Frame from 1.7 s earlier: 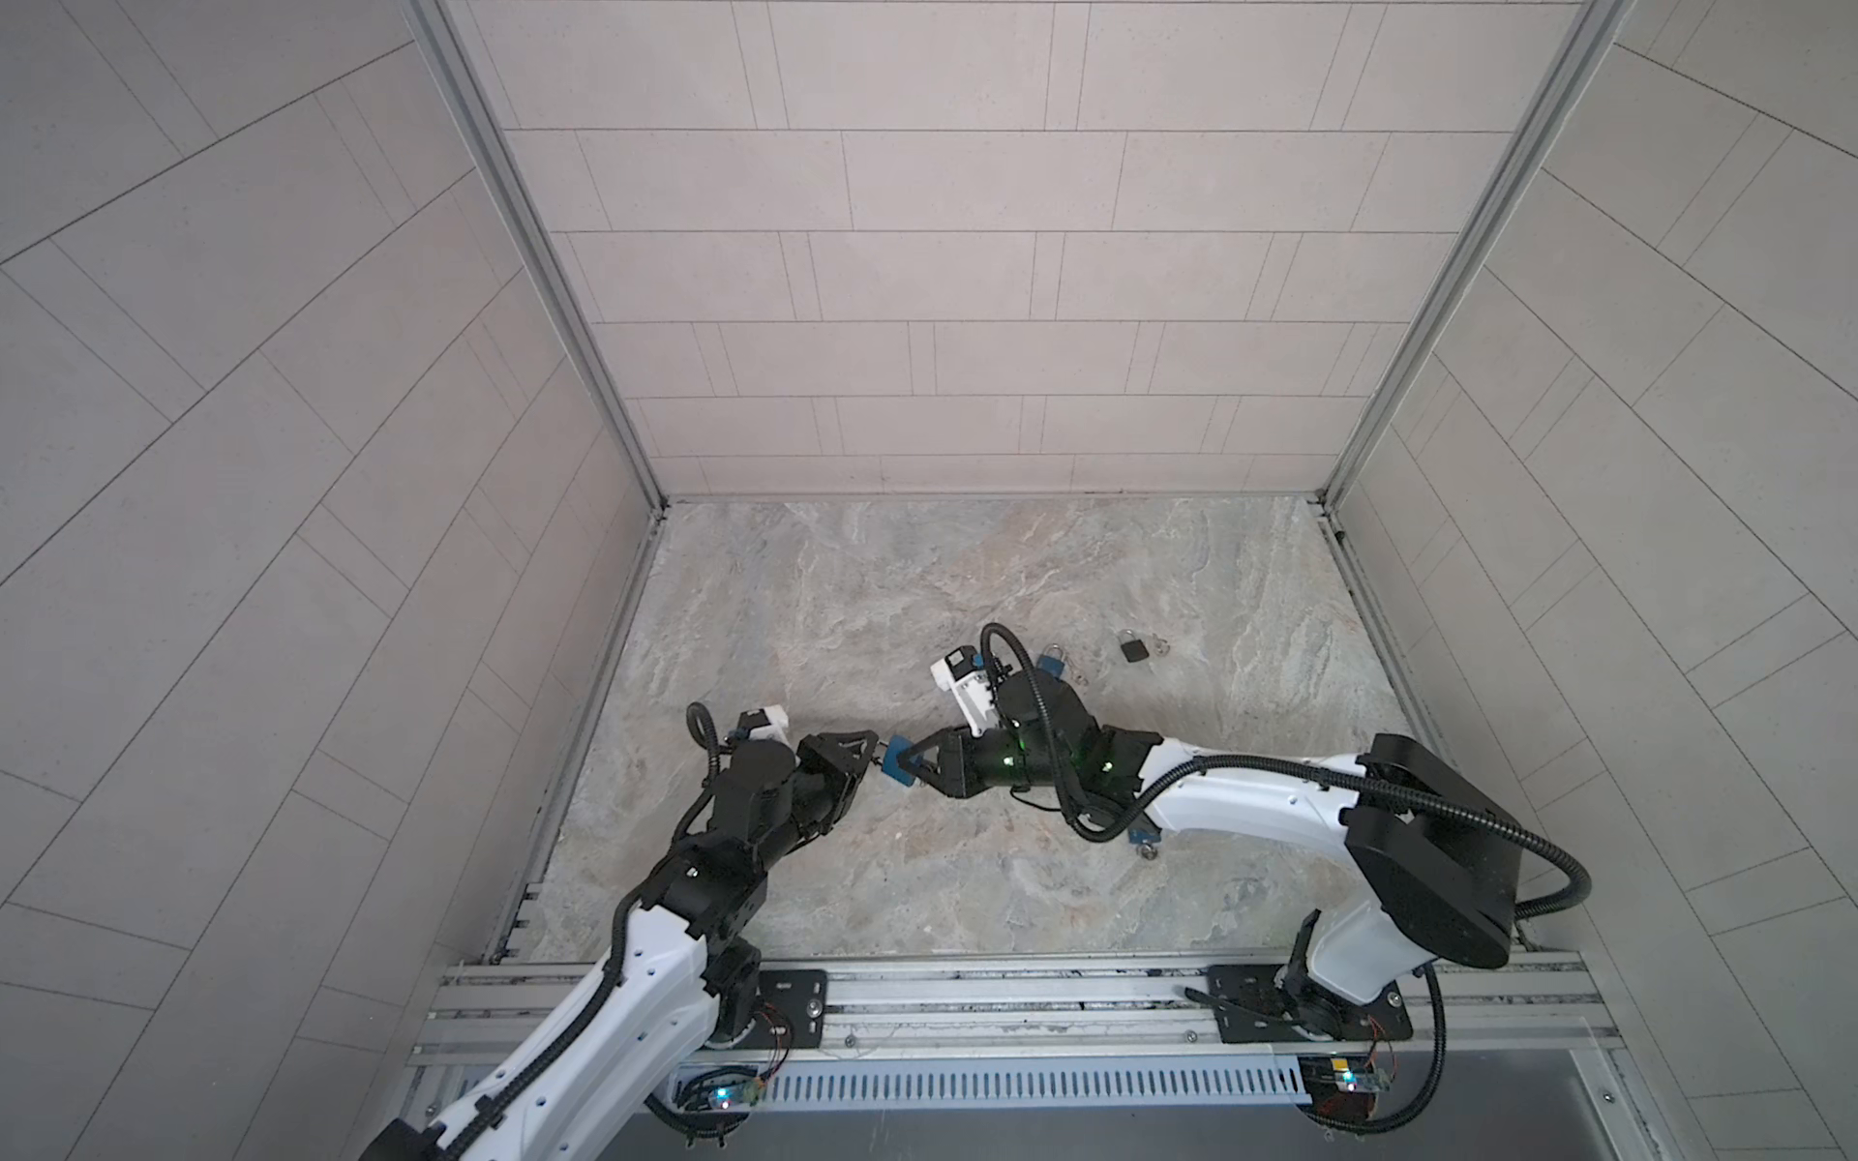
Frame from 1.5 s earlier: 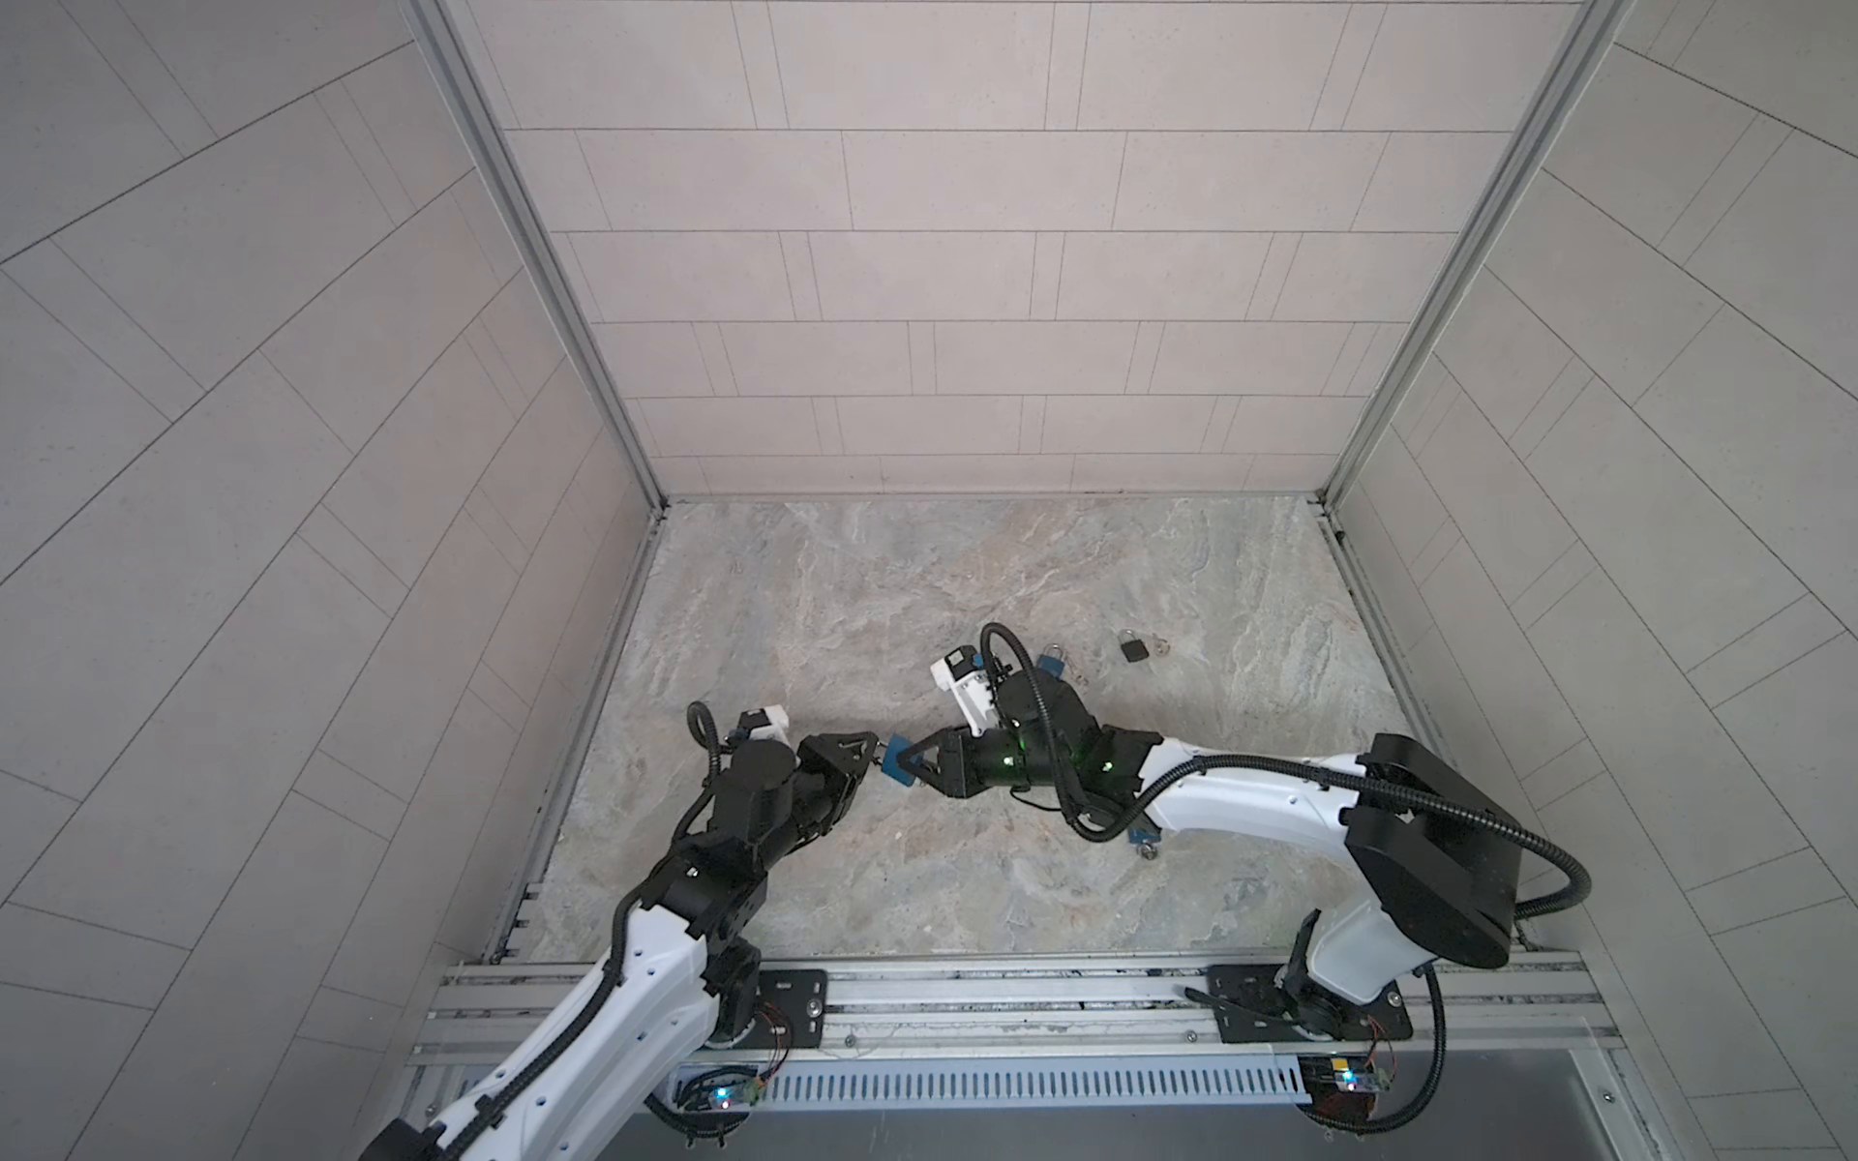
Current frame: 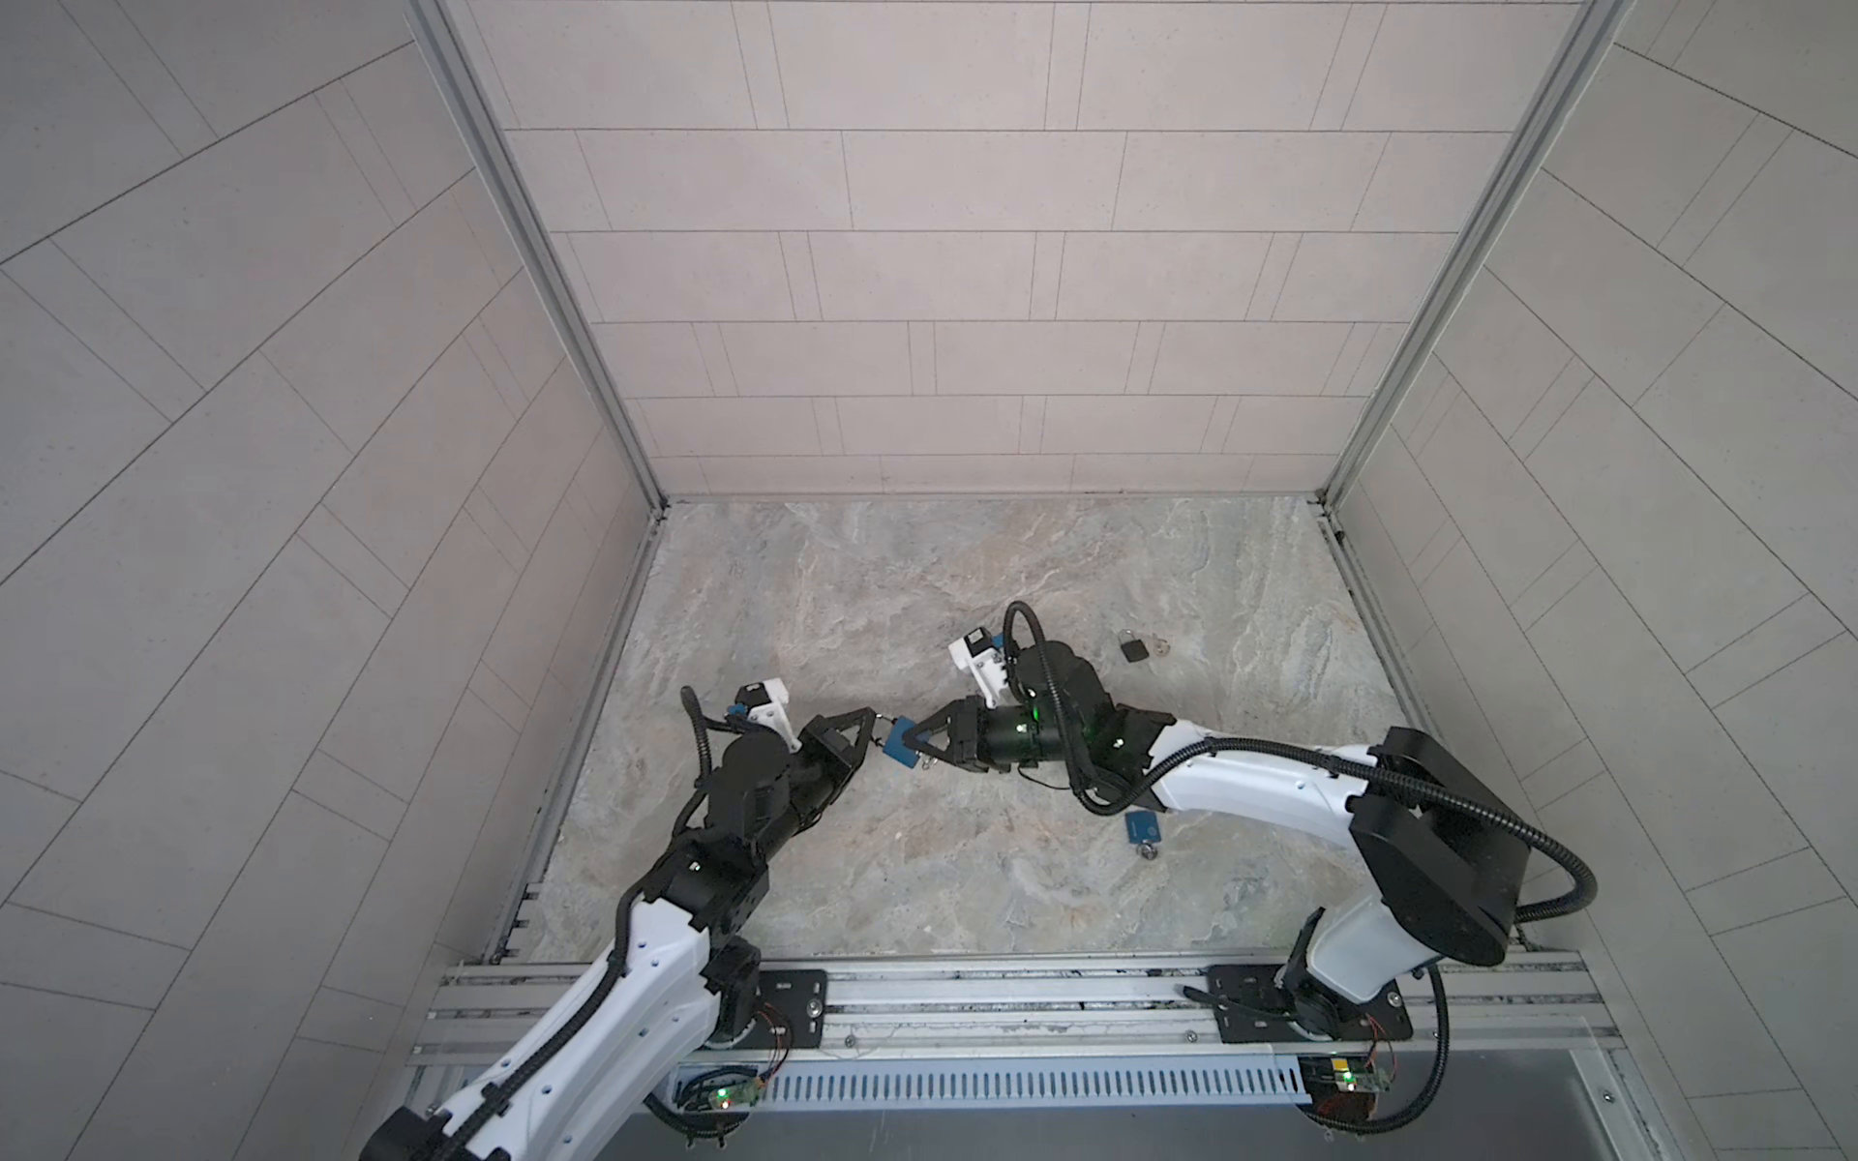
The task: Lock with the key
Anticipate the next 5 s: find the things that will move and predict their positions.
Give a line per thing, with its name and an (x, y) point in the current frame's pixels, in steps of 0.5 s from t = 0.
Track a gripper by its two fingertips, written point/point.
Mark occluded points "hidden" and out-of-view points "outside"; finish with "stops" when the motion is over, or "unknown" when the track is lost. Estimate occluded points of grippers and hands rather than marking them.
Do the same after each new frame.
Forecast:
large blue padlock: (897, 740) (913, 719) (927, 700) (927, 689) (924, 680) (920, 671) (906, 658) (898, 651) (897, 664) (937, 684) (963, 690)
left gripper: (874, 711)/(871, 726) (887, 697)/(882, 709) (897, 682)/(892, 694) (894, 669)/(891, 680) (891, 659)/(888, 671) (889, 651)/(887, 663) (876, 640)/(876, 652) (873, 633)/(873, 645) (881, 647)/(881, 663) (922, 659)/(917, 675) (946, 676)/(942, 686)
right gripper: (903, 731)/(906, 743) (921, 709)/(924, 720) (936, 689)/(938, 700) (935, 677)/(938, 689) (933, 669)/(936, 680) (928, 661)/(931, 670) (912, 645)/(915, 656) (904, 639)/(907, 648) (901, 655)/(903, 666) (942, 673)/(945, 684) (968, 679)/(971, 690)

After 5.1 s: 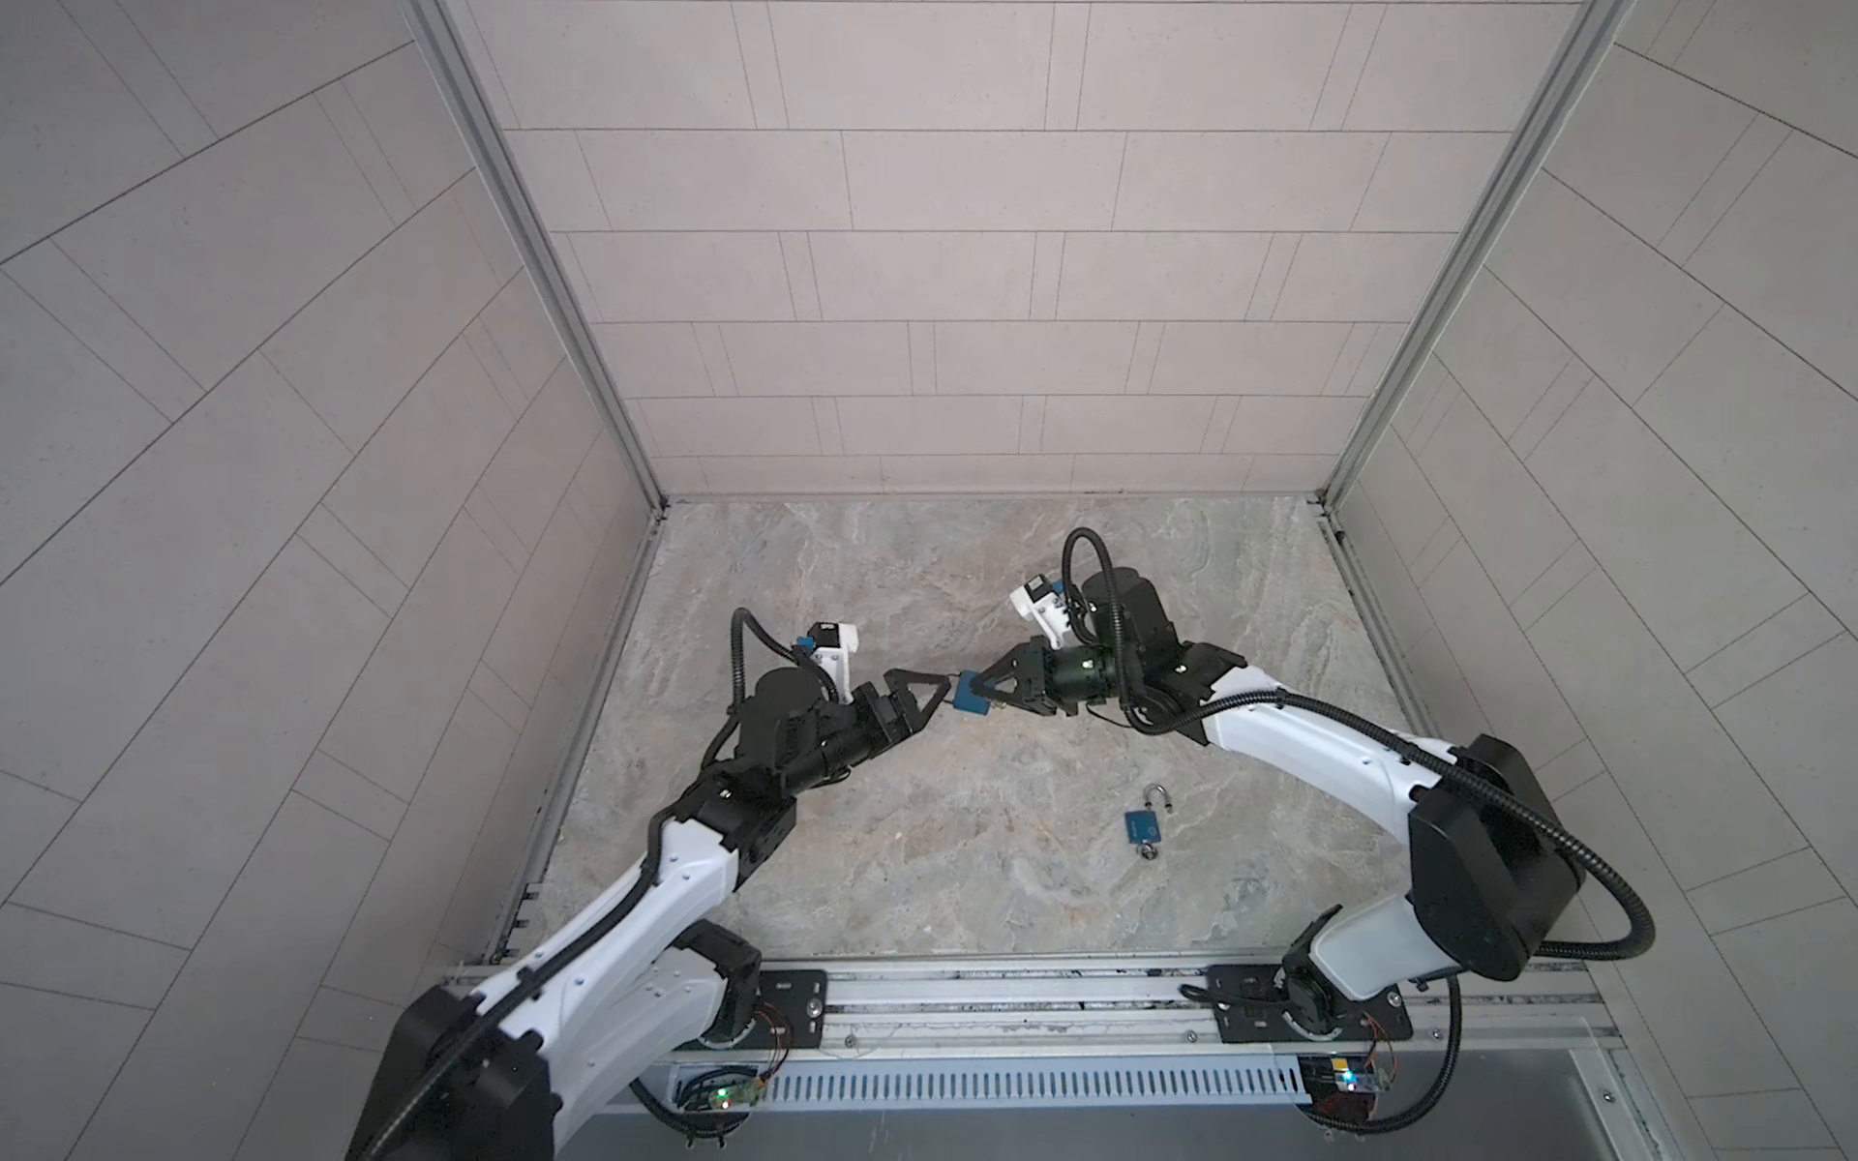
right gripper: (972, 679)/(975, 691) (978, 685)/(981, 697) (975, 682)/(978, 694) (975, 682)/(978, 694) (975, 682)/(978, 694) (975, 684)/(978, 696) (973, 687)/(976, 699) (970, 686)/(980, 702) (1000, 680)/(1004, 693) (1010, 693)/(1015, 707) (1001, 694)/(1007, 709)

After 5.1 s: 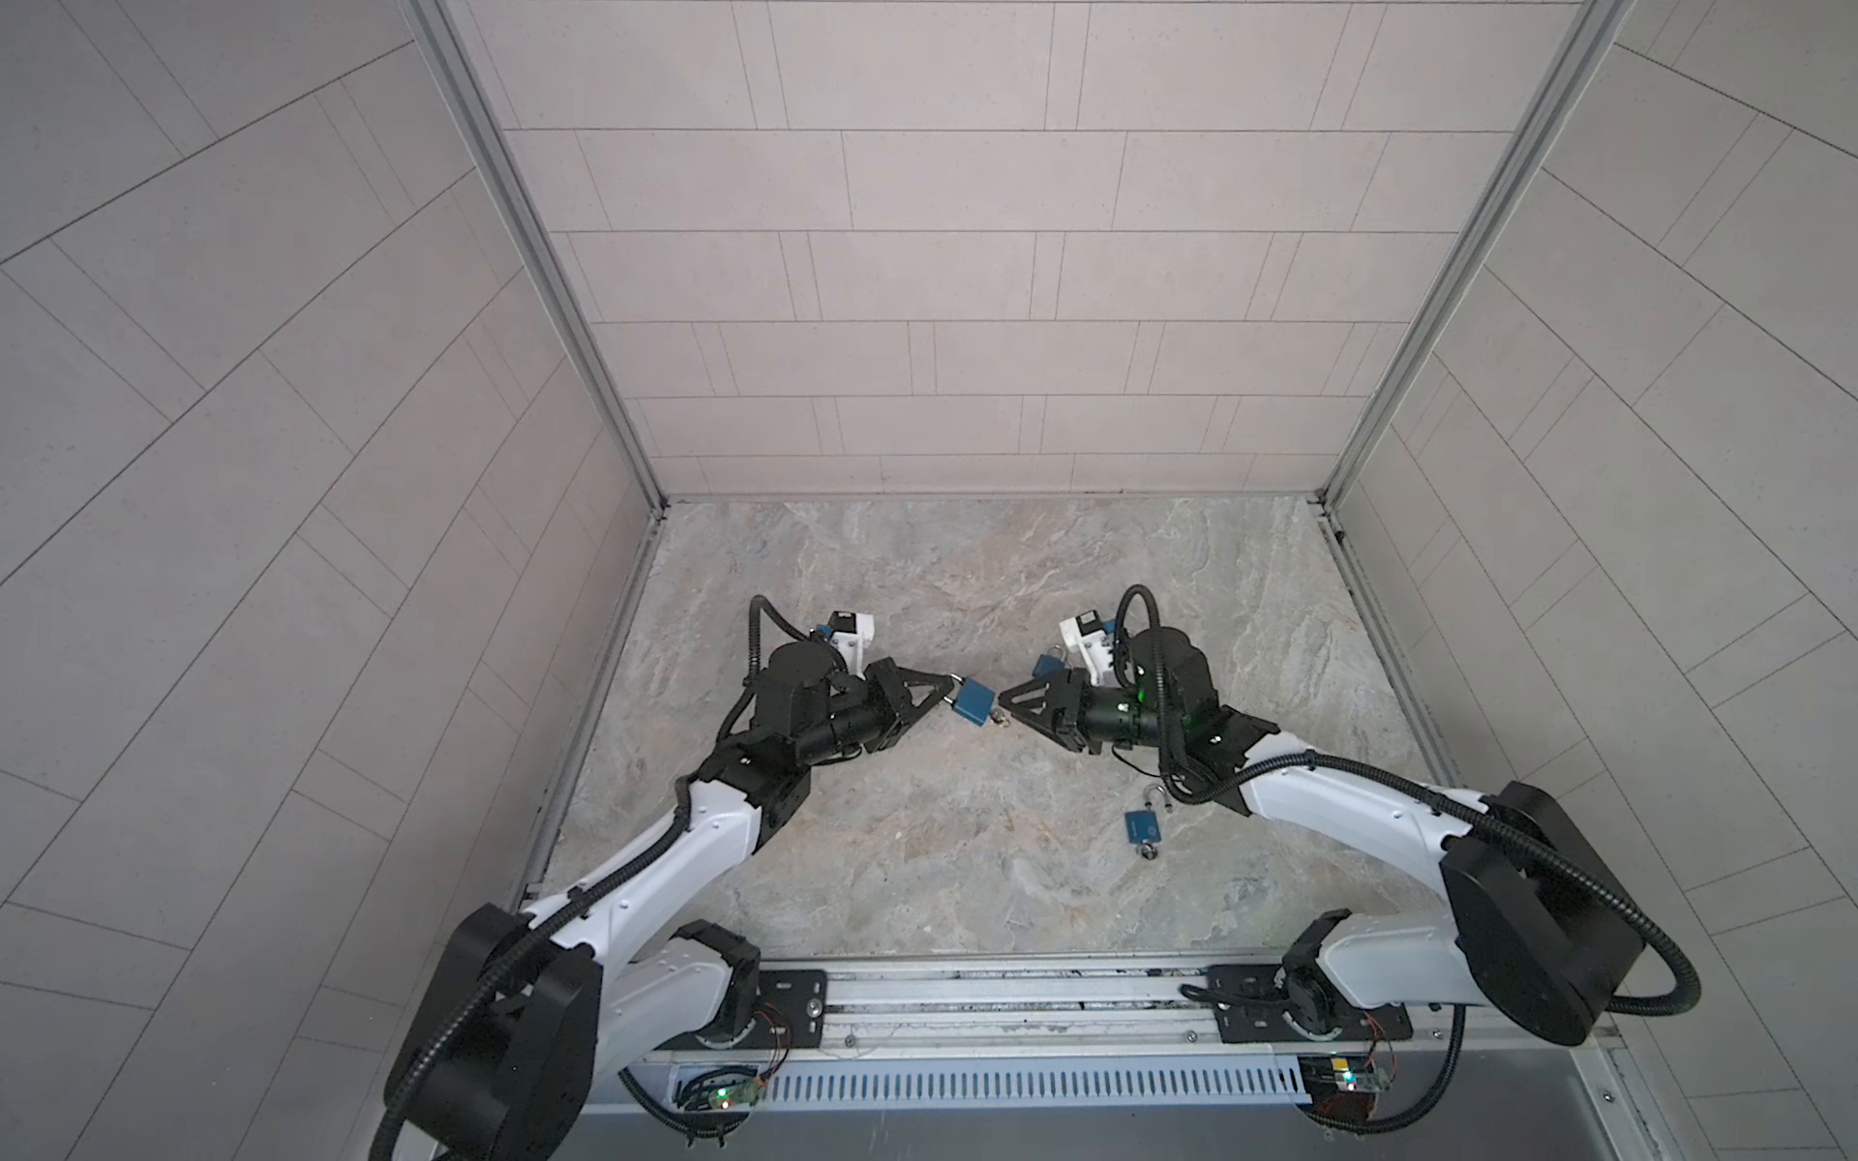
large blue padlock: (970, 697) (967, 694) (964, 691) (963, 687) (961, 685) (963, 685) (962, 683) (942, 673) (946, 693) (951, 677) (948, 664)
small silver key: (996, 717) (993, 713) (990, 709) (989, 705) (987, 703) (992, 700) (995, 695) (1035, 696) (1089, 723) (1109, 735) (1102, 736)
left gripper: (955, 676)/(952, 685) (953, 674)/(950, 682) (950, 671)/(947, 680) (946, 668)/(943, 676) (944, 668)/(941, 676) (946, 670)/(943, 679) (942, 668)/(939, 677) (925, 658)/(922, 667) (938, 671)/(933, 680) (949, 654)/(940, 659) (947, 643)/(939, 646)
right gripper: (999, 694)/(1004, 708) (992, 695)/(998, 708) (986, 696)/(991, 708) (984, 696)/(987, 705) (984, 694)/(987, 703) (989, 694)/(992, 702) (995, 691)/(998, 700) (1042, 697)/(1044, 706) (1091, 721)/(1093, 730) (1110, 733)/(1113, 741) (1104, 735)/(1109, 742)

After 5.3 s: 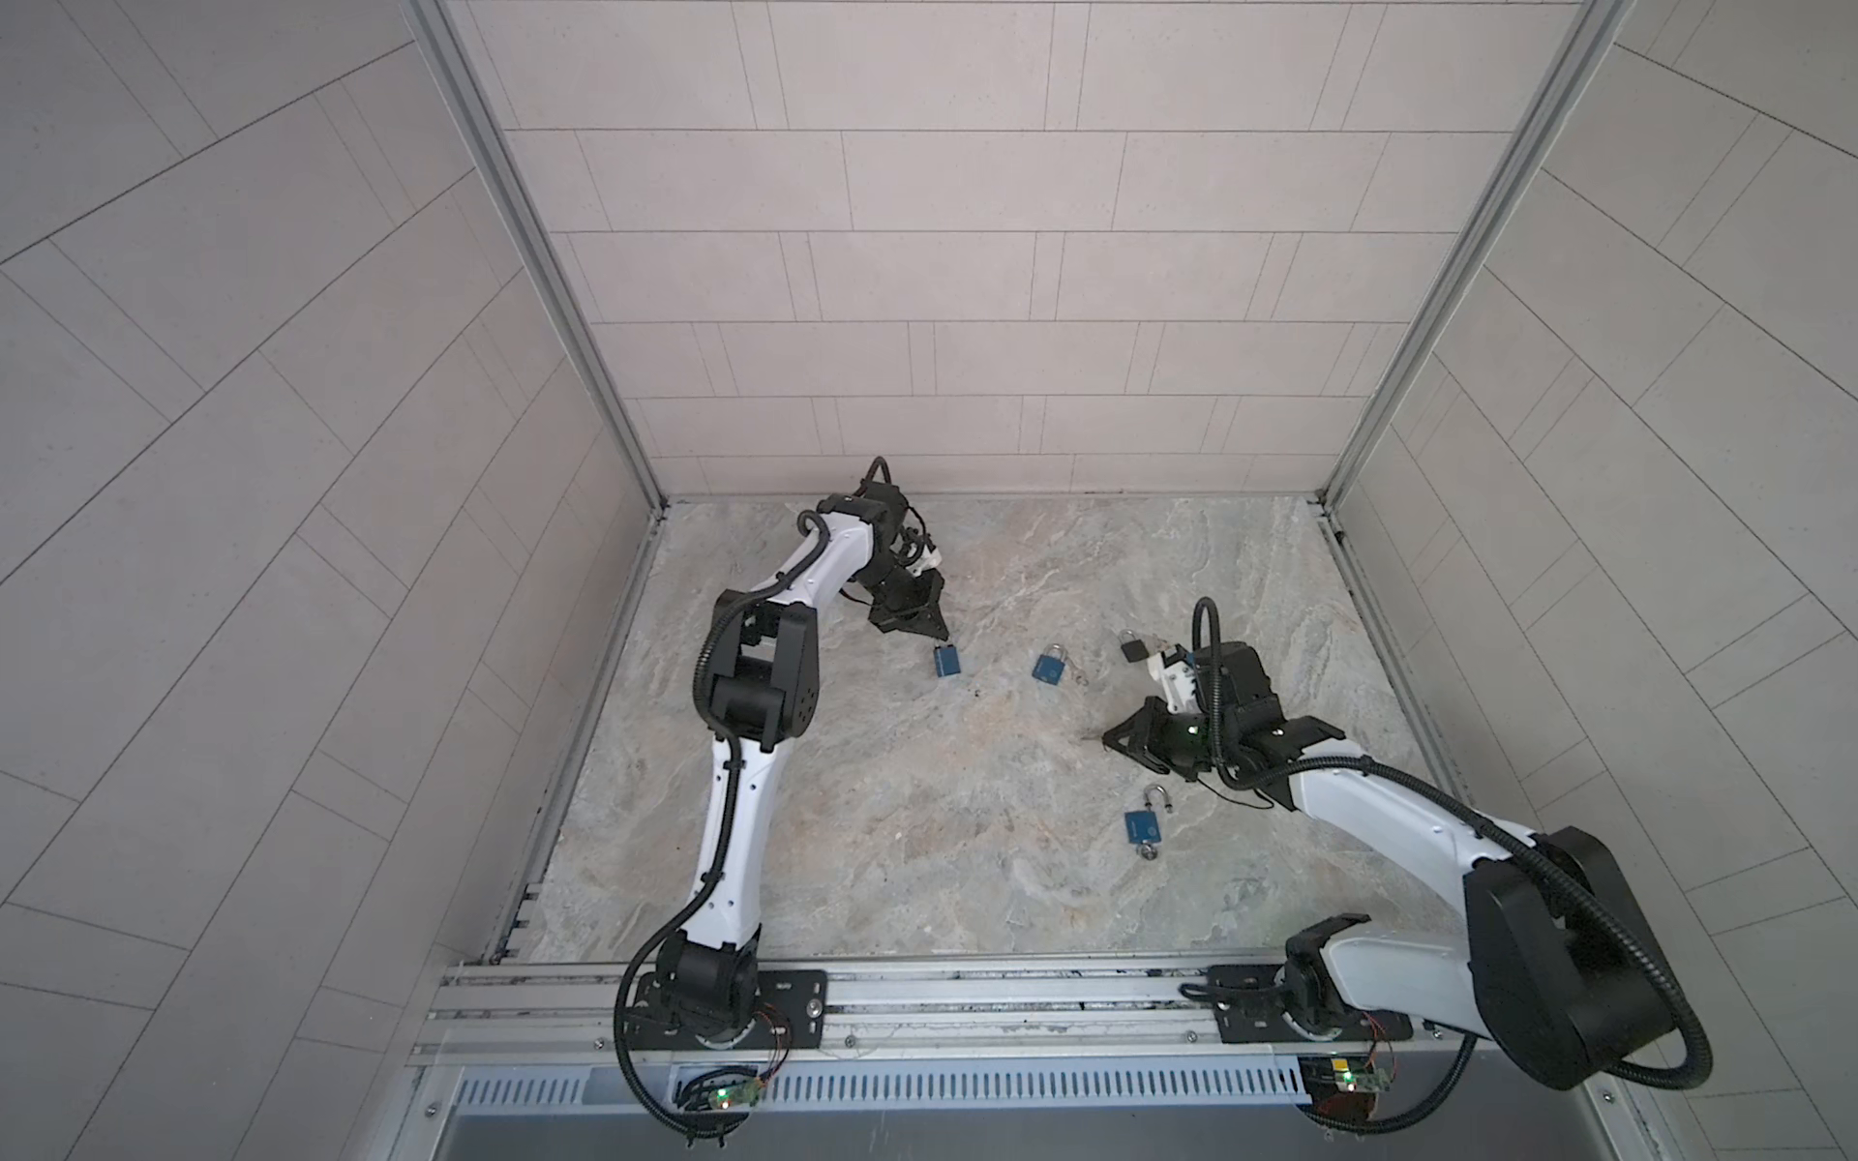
small silver key: (1097, 737) (1060, 697) (1031, 665) hidden hidden hidden hidden hidden hidden hidden hidden
left gripper: (946, 636)/(938, 639) (951, 628)/(935, 634) (948, 615)/(924, 624) (914, 600)/(889, 610) (885, 634)/(870, 656) (856, 669)/(851, 702) (840, 698)/(842, 732) (827, 726)/(835, 758) stops
right gripper: (1100, 737)/(1106, 743) (1063, 697)/(1067, 706) (1023, 658)/(1026, 670) (979, 636)/(985, 647) (987, 658)/(993, 670) (994, 681)/(1000, 692) (1045, 736)/(1048, 757) (1106, 800)/(1106, 832) (1119, 819)/(1121, 851) (1119, 827)/(1125, 854) (1120, 834)/(1129, 858)

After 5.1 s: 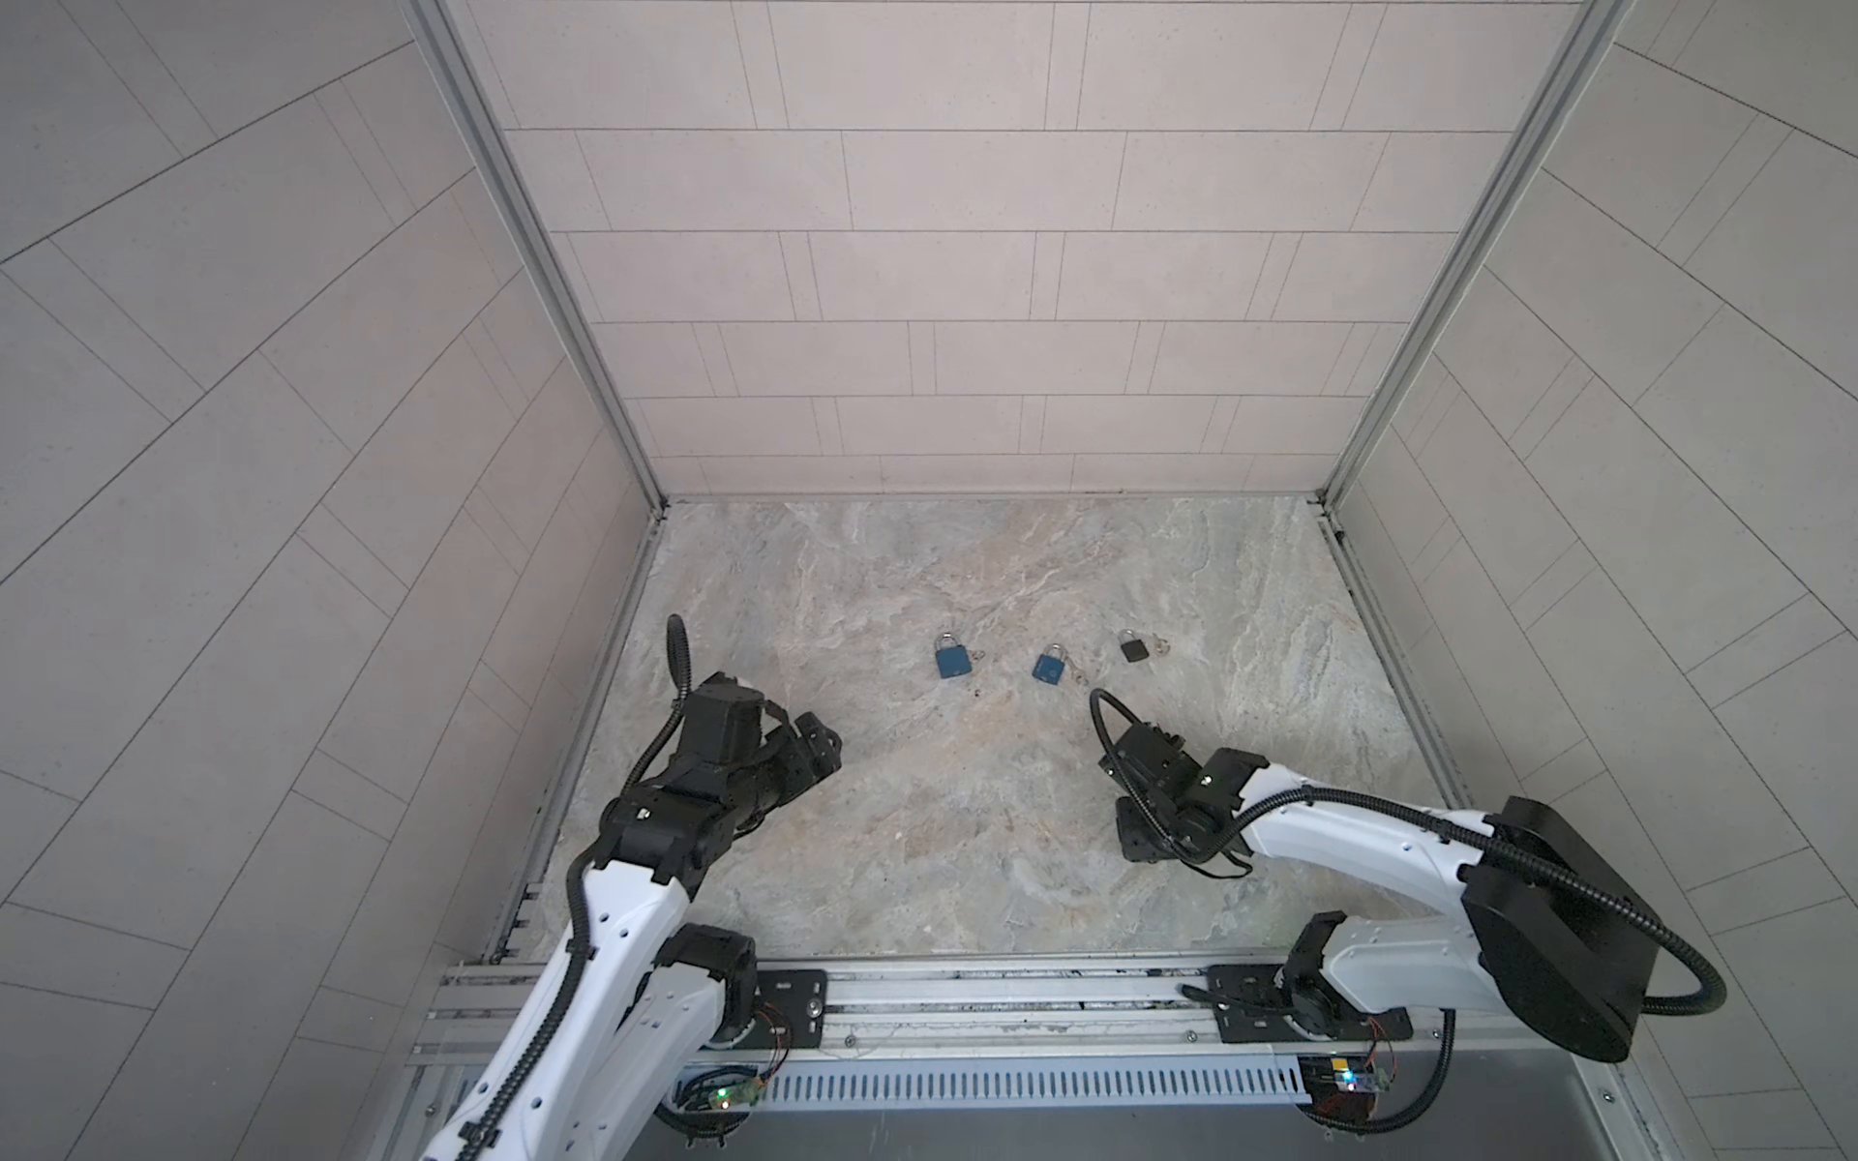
blue padlock with long shackle: hidden hidden (1010, 778) (952, 784) stops
left gripper: (836, 734)/(839, 766) (874, 727)/(852, 774) (906, 702)/(871, 755) (929, 711)/(929, 766) (929, 714)/(929, 760) (935, 726)/(931, 756) stops
right gripper: (1121, 836)/(1129, 859) (1057, 803)/(1068, 825) (996, 792)/(1007, 813) (941, 798)/(949, 819) (938, 795)/(946, 816) stops

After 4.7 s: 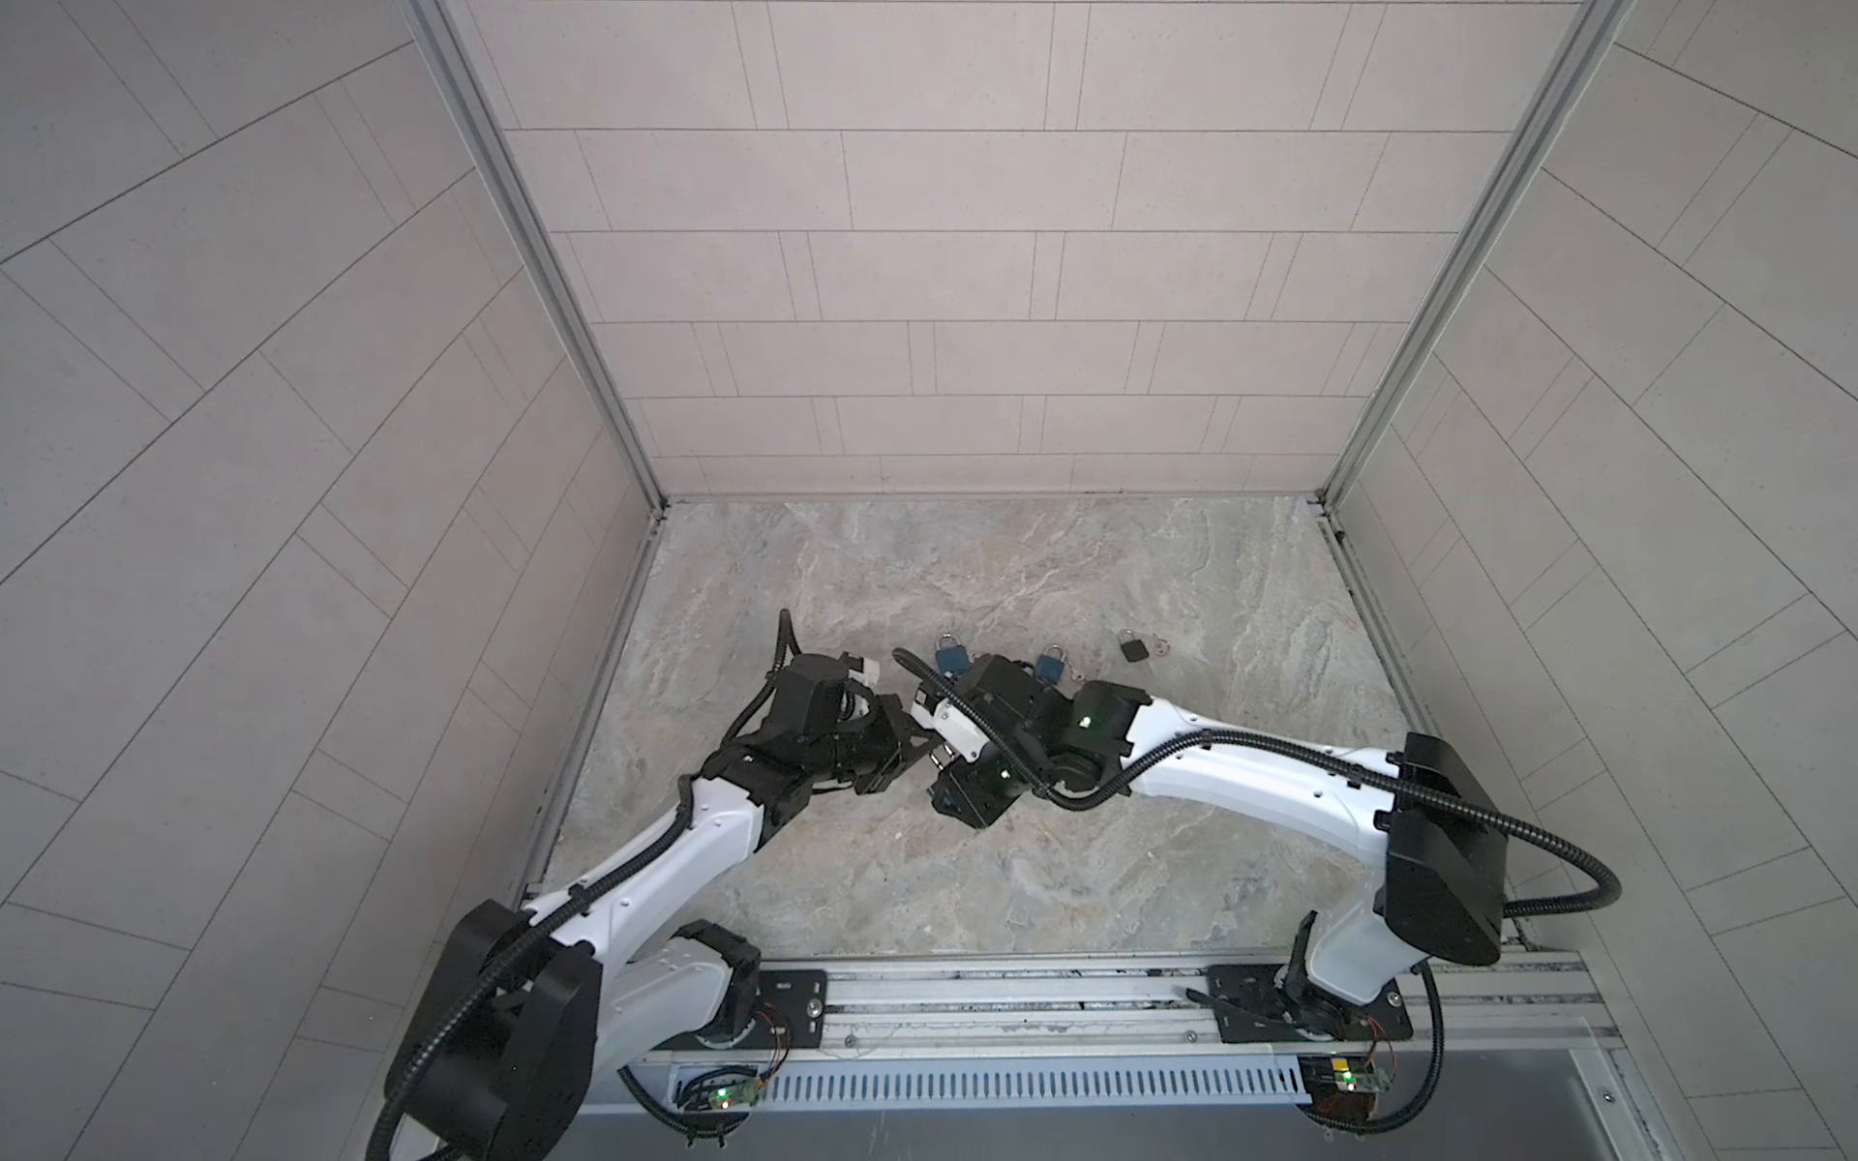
blue padlock with long shackle: (943, 772) (943, 772) (952, 766) (955, 753) (952, 728) (952, 723) stops
left gripper: (941, 734)/(938, 743) (941, 734)/(938, 743) (949, 729)/(943, 737) (949, 704)/(946, 713) (946, 681)/(943, 690) (943, 676)/(941, 685) stops
right gripper: (929, 789)/(938, 810) (929, 787)/(938, 807) (941, 772)/(946, 795) (1003, 777)/(1012, 793) (966, 744)/(983, 760) (949, 734)/(964, 758) (943, 722)/(964, 751) (942, 723)/(964, 752) (947, 736)/(962, 763) (943, 723)/(958, 753) (946, 711)/(961, 743)

